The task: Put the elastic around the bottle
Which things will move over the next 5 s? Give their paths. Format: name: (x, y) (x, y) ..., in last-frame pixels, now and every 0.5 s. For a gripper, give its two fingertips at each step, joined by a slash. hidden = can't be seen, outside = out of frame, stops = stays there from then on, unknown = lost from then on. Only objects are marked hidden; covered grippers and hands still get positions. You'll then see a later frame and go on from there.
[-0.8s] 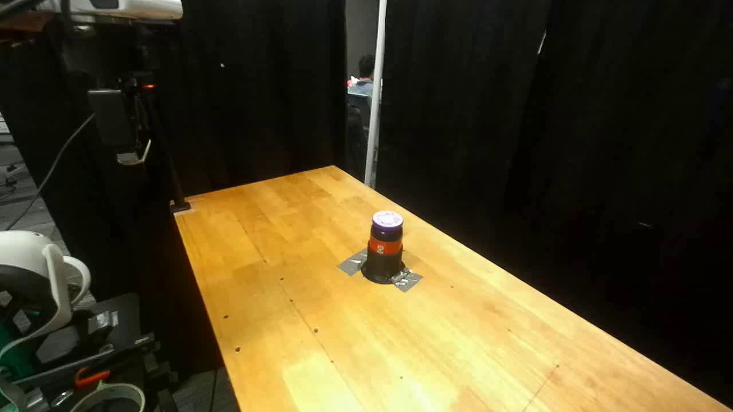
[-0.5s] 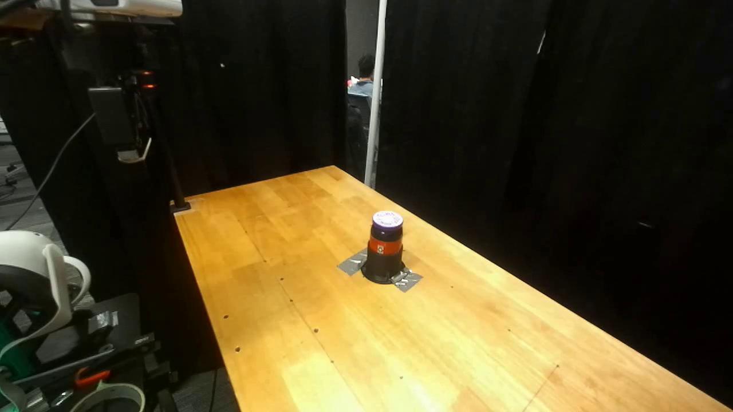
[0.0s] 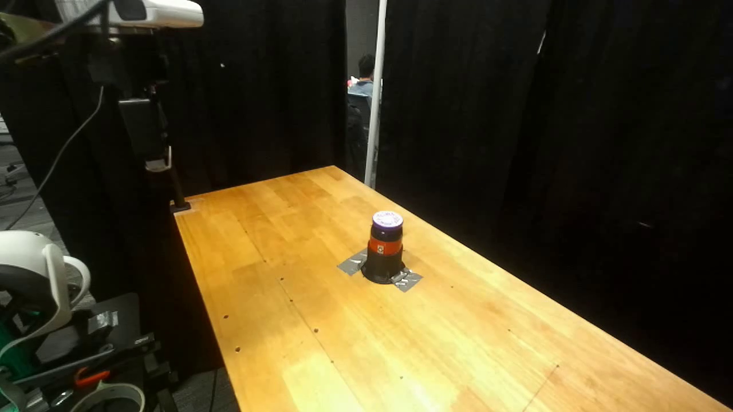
thin elastic band: (159, 162) (266, 177) (325, 180) (360, 188) (379, 197) (388, 204) (392, 212) (389, 217) (382, 221) (376, 227) (371, 235)
gripper: (167, 183)/(168, 163) (286, 198)/(264, 180) (348, 193)/(319, 178) (376, 205)/(347, 192) (395, 215)/(367, 201) (405, 216)/(376, 204) (412, 228)/(382, 216) (403, 235)/(373, 222) (395, 237)/(365, 225) (392, 242)/(362, 230) (385, 252)/(354, 238)

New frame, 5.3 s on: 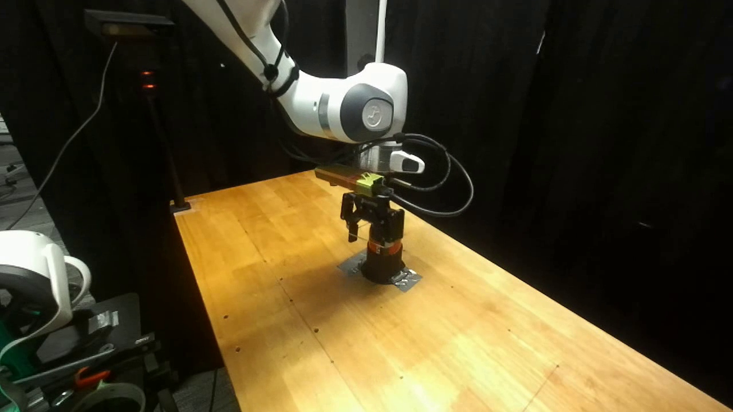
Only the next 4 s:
thin elastic band: (369, 240) (372, 241) (377, 238) (381, 234) (377, 234) (376, 233) (380, 231) (385, 230) (387, 229)
gripper: (383, 256)/(353, 241) (372, 254)/(360, 248) (364, 254)/(358, 249) (382, 246)/(376, 241) (356, 244)/(351, 239) (348, 239)/(344, 234) (338, 239)/(334, 234) (332, 235)/(329, 231) (340, 266)/(326, 253)

